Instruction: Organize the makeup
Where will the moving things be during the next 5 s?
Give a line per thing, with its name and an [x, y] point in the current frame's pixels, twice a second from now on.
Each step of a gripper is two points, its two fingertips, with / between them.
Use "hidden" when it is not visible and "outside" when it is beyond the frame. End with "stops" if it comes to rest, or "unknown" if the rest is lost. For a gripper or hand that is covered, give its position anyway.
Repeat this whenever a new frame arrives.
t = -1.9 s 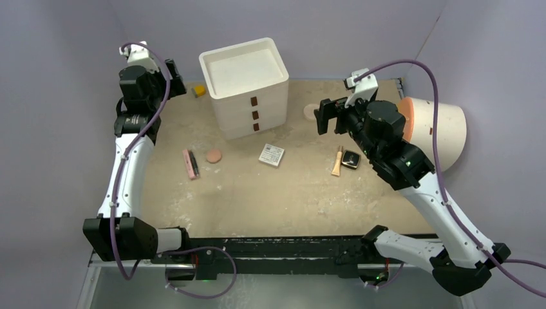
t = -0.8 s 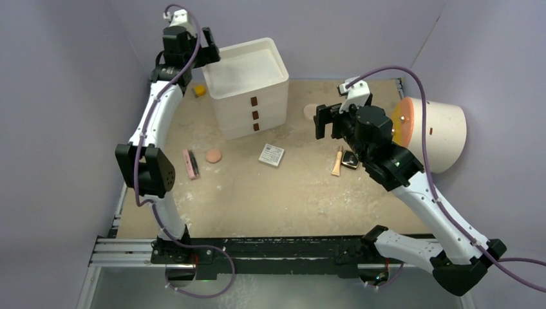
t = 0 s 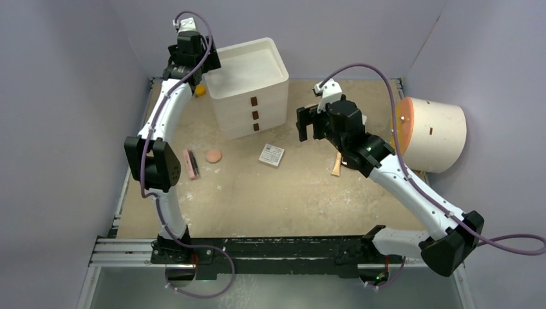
robot's left gripper: [190, 66]/[212, 60] [202, 68]/[204, 67] [201, 68]/[204, 67] [200, 68]/[203, 67] [199, 68]/[202, 67] [198, 68]/[200, 66] stops
robot's right gripper: [298, 124]/[324, 115] [274, 112]/[292, 108] [239, 109]/[258, 102] [238, 107]/[257, 99] [246, 99]/[259, 94] [253, 98]/[264, 93] [241, 105]/[254, 97] [241, 104]/[252, 97] [245, 102]/[253, 98] [248, 94]/[250, 93] [251, 96]/[251, 96]

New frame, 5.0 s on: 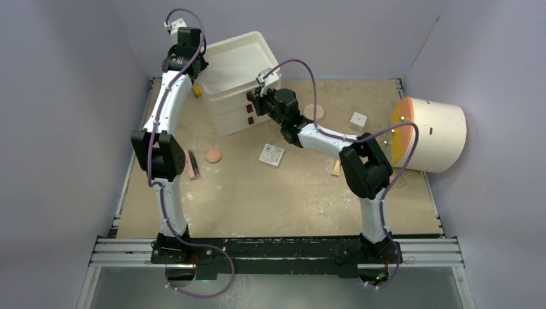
robot's right gripper: [251, 96]/[251, 96] [267, 114]/[267, 114] [266, 130]/[280, 122] [306, 112]/[328, 109] [317, 89]/[328, 91] [314, 110]/[325, 112] [337, 101]/[358, 105] [351, 118]/[371, 124] [347, 122]/[365, 128] [350, 121]/[362, 124] [330, 64]/[346, 64]

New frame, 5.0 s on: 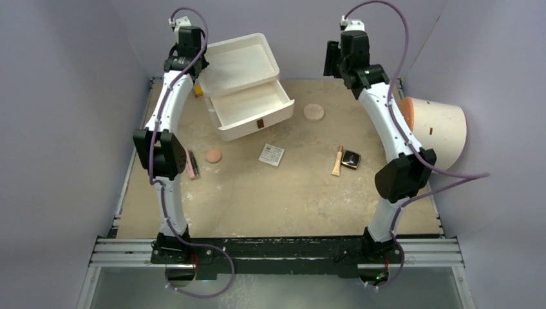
small white cube box: hidden [298, 69] hidden hidden [267, 103] stops
robot's right gripper: [331, 67]/[346, 67] [297, 75]/[310, 71] [270, 89]/[282, 84] [263, 102]/[274, 95] [258, 105]/[276, 93] [282, 87]/[308, 75] [265, 165]/[287, 155] [261, 142]/[284, 147] [264, 151]/[285, 159] stops

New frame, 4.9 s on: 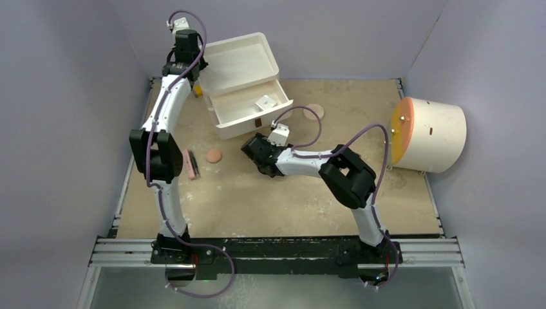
robot's right gripper: [260, 150]/[281, 158] [260, 148]/[281, 156] [251, 149]/[273, 155] [257, 152]/[278, 157] [260, 153]/[274, 157] [271, 165]/[289, 167] [265, 130]/[286, 129] [227, 95]/[246, 87] [227, 115]/[244, 105] [235, 94]/[259, 81] [258, 125]/[282, 114]

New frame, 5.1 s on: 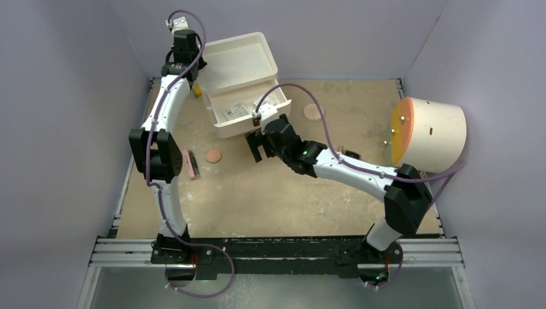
small white cube box: [264, 102] [262, 93] [259, 85] hidden hidden hidden hidden hidden hidden hidden hidden
flat white printed box: [236, 113] [232, 106] [229, 102] hidden hidden hidden hidden hidden hidden hidden hidden
robot's right gripper: [255, 147]/[277, 134] [241, 124]/[262, 111] [239, 122]/[258, 108] [211, 91]/[233, 78] [228, 102]/[250, 88] [242, 111]/[261, 101] [243, 105]/[256, 99] [243, 110]/[255, 104] [252, 105]/[252, 105] [262, 110]/[262, 110] [266, 132]/[266, 132]

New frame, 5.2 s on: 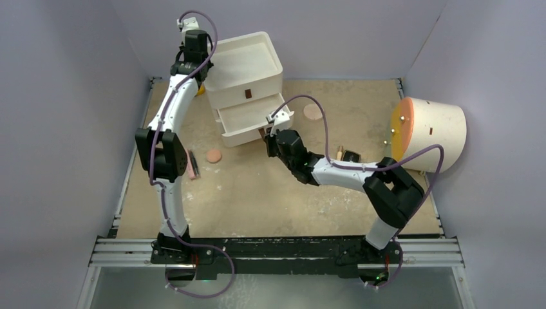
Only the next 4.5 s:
robot's left gripper: [202, 65]/[205, 64] [207, 65]/[210, 64] [204, 64]/[208, 63] [204, 64]/[207, 64] [204, 63]/[207, 63] [203, 61]/[207, 60] [200, 62]/[207, 59] [187, 68]/[206, 58] [152, 86]/[177, 76] [183, 140]/[201, 132]
robot's right gripper: [266, 139]/[266, 139] [267, 166]/[283, 159] [219, 152]/[234, 141] [198, 160]/[210, 150] [188, 164]/[199, 154] [193, 166]/[203, 156] [219, 165]/[231, 156] [226, 165]/[239, 154] [241, 146]/[256, 130] [324, 117]/[349, 119]

